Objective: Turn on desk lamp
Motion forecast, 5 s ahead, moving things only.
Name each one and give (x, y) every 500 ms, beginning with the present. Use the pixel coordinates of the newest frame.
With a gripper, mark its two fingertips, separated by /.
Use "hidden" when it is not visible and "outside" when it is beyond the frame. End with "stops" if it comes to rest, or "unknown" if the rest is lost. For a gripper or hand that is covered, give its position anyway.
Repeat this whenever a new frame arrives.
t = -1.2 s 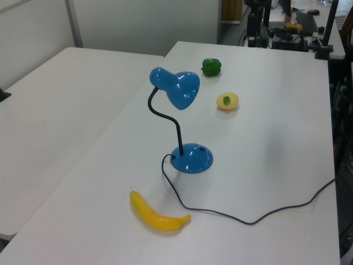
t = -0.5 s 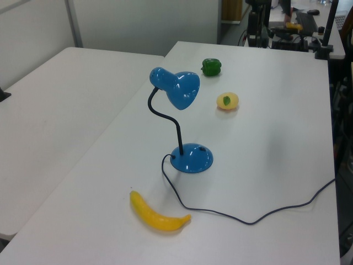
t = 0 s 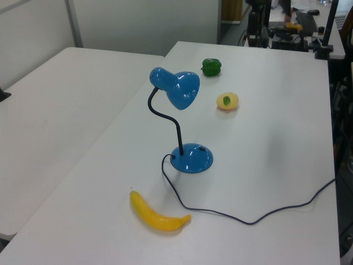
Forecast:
gripper: (258, 34)/(253, 45) (258, 36)/(253, 45) (255, 43)/(255, 43) (256, 49)/(256, 49) (247, 83)/(247, 84) (233, 112)/(233, 113) (211, 136)/(211, 136) (205, 142)/(205, 142) (201, 147)/(201, 147) stops

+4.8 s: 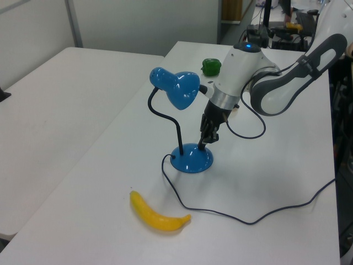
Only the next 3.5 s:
gripper: (201, 147)/(201, 147) (198, 148)/(198, 148) (202, 145)/(202, 145) (234, 121)/(234, 121) (251, 83)/(251, 83) (254, 50)/(254, 51) (256, 41)/(251, 48) (262, 37)/(254, 48)

